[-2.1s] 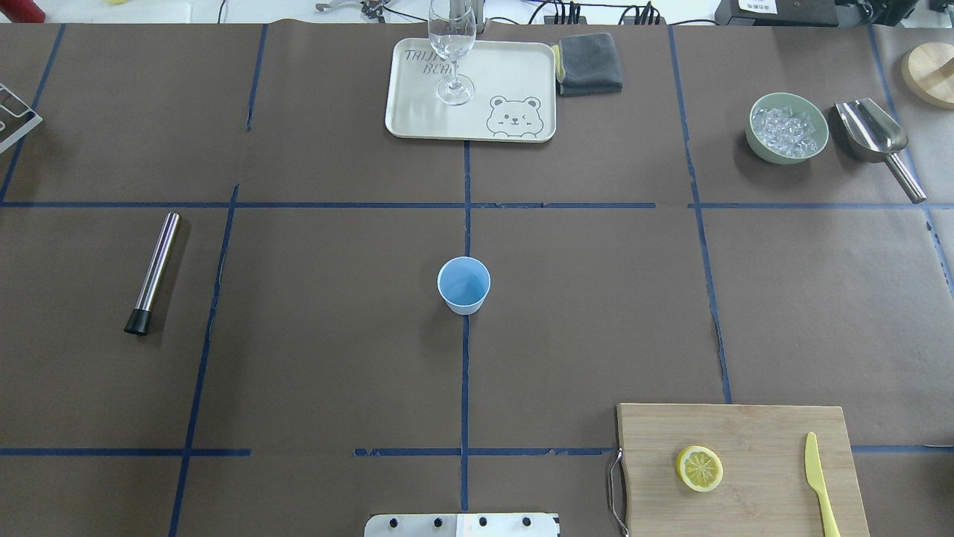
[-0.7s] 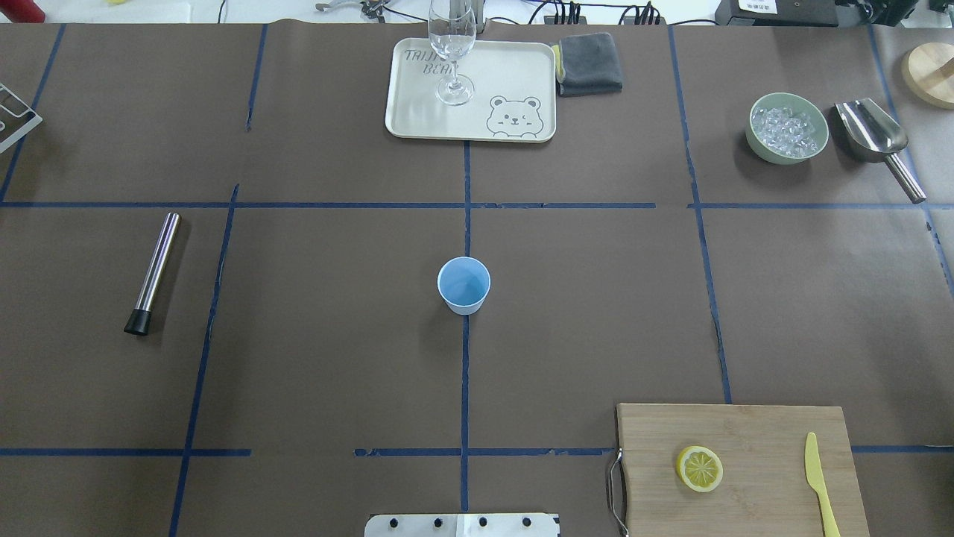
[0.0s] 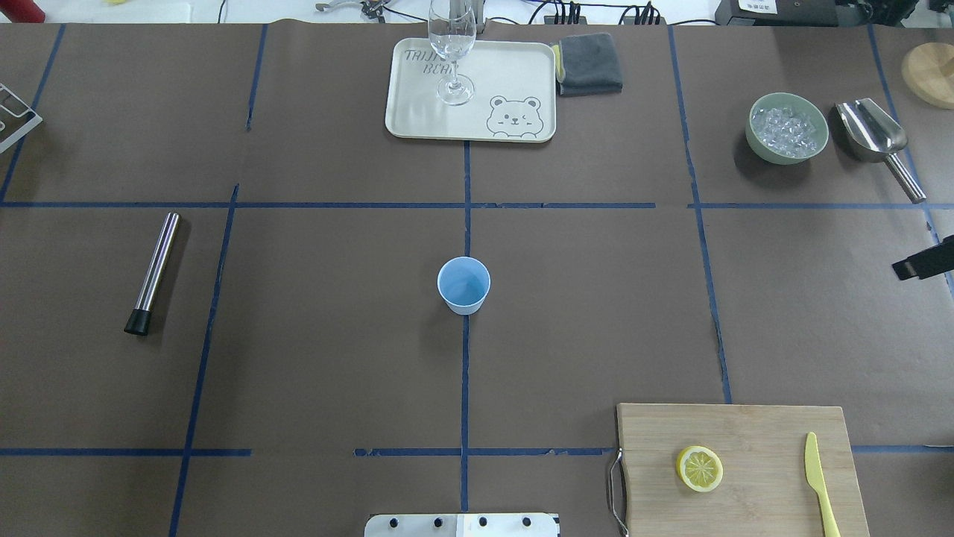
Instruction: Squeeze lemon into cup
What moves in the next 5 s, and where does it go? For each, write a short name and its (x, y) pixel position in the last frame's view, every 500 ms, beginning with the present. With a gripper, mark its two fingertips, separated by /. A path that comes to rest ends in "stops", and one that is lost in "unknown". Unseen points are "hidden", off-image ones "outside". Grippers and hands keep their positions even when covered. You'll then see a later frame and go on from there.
robot's right gripper: (902, 272)/outside (749, 341)/(814, 328) (688, 400)/(755, 394) (665, 428)/(729, 423) (665, 440)/(727, 435) (666, 458)/(723, 453) (667, 465)/(723, 461) (671, 466)/(726, 461) (673, 466)/(727, 461) (673, 470)/(726, 464) (675, 474)/(724, 469)

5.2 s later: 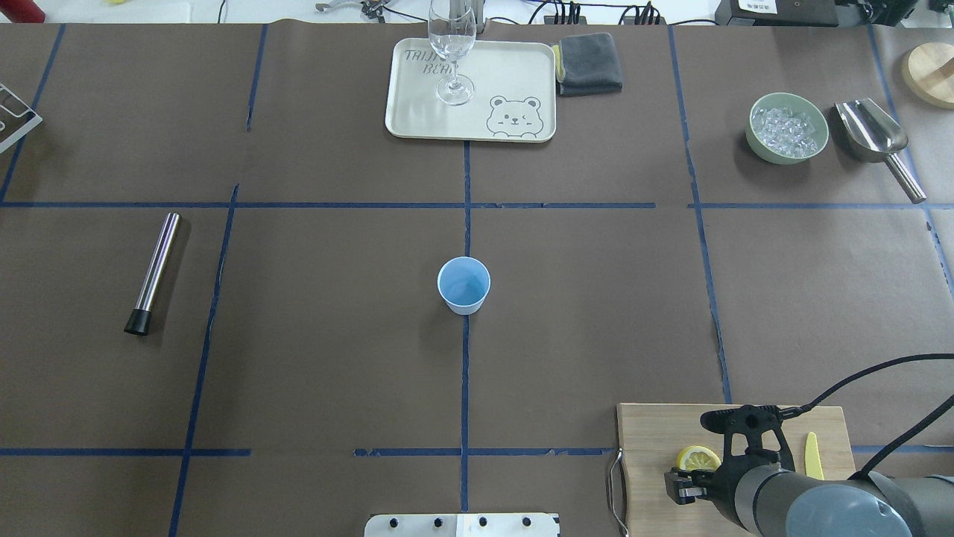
lemon slice: (699, 465) (699, 454) (660, 439) (615, 423) hidden hidden hidden (459, 274) (461, 282) (463, 289) (464, 289)
robot's right gripper: (675, 474)/(723, 469) (678, 465)/(718, 461) (675, 454)/(706, 452) (615, 442)/(645, 441) (541, 389)/(574, 391) (485, 308)/(517, 311) (444, 258)/(472, 261) (445, 266)/(471, 269) (442, 271)/(477, 275) (425, 269)/(488, 275) (477, 243)/(542, 244)

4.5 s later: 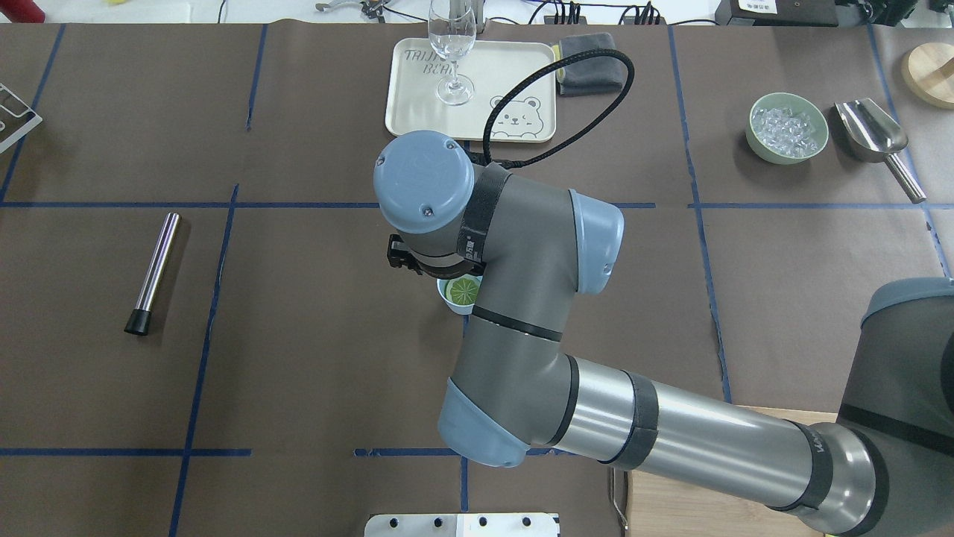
robot's left gripper: outside outside outside outside outside outside outside (7, 217)/(63, 220) (58, 195)/(108, 203) (119, 155)/(164, 172) (126, 133)/(171, 153)
robot's right gripper: (425, 269)/(488, 275) (479, 242)/(544, 243) (650, 183)/(713, 167) (845, 189)/(904, 163) outside outside outside outside stops

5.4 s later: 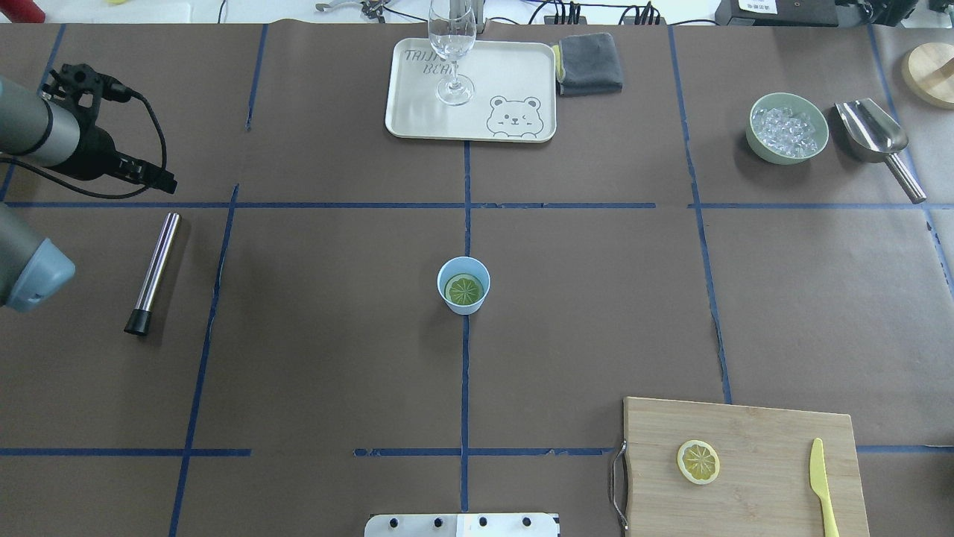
steel muddler with black tip: (152, 273) (152, 273) (152, 273) (152, 273) (156, 266) (177, 242) (243, 185) (324, 166) (376, 186) (428, 206) (473, 225)
robot's left gripper: (124, 169)/(173, 185) (131, 212)/(180, 223) (141, 220)/(180, 228) (155, 230)/(187, 238) (168, 232)/(183, 236) (191, 202)/(205, 207) (253, 129)/(268, 136) (356, 118)/(369, 129) (422, 139)/(434, 156) (468, 153)/(481, 170) (482, 185)/(494, 202)

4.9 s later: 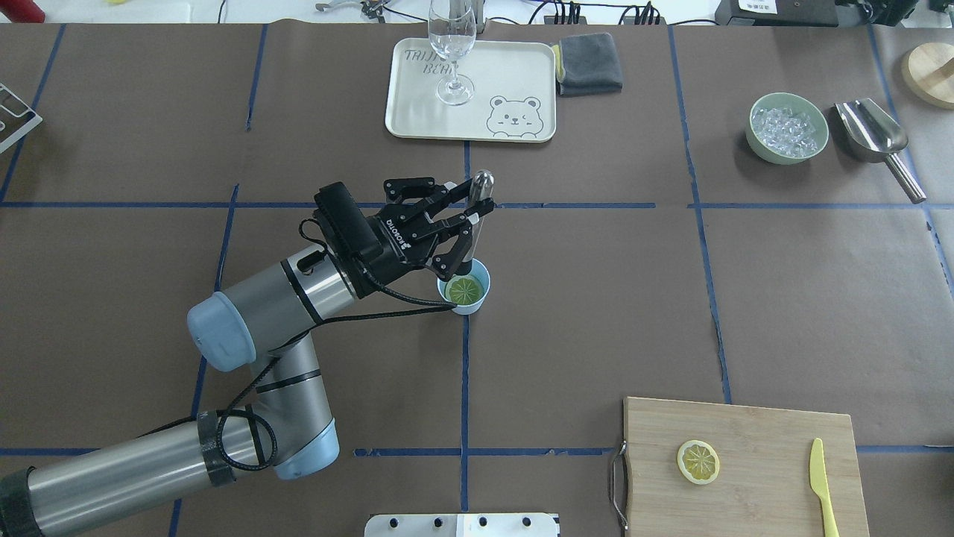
steel muddler with black tip: (473, 224) (475, 235) (477, 246) (466, 247) (440, 235) (413, 223) (332, 244) (247, 268) (162, 291) (148, 295) (150, 295)
robot's left gripper: (480, 183)/(492, 199) (482, 198)/(494, 214) (481, 223)/(492, 238) (493, 195)/(506, 212) (493, 149)/(507, 165) (432, 166)/(449, 176) (287, 196)/(305, 203) (176, 226)/(195, 230) (153, 245)/(171, 249) (150, 248)/(175, 253) (120, 220)/(181, 239)

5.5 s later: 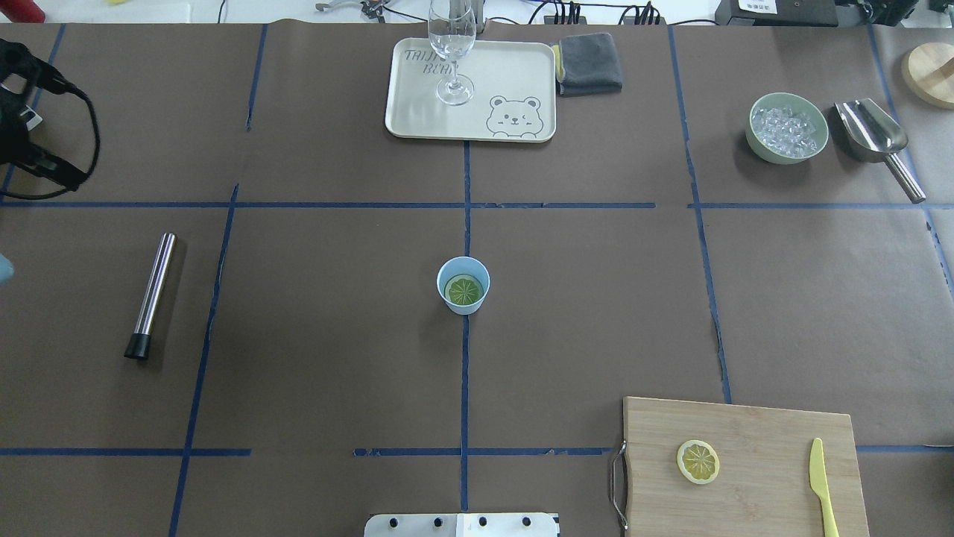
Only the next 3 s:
robot's left gripper: (7, 152)/(70, 184) outside outside outside stops

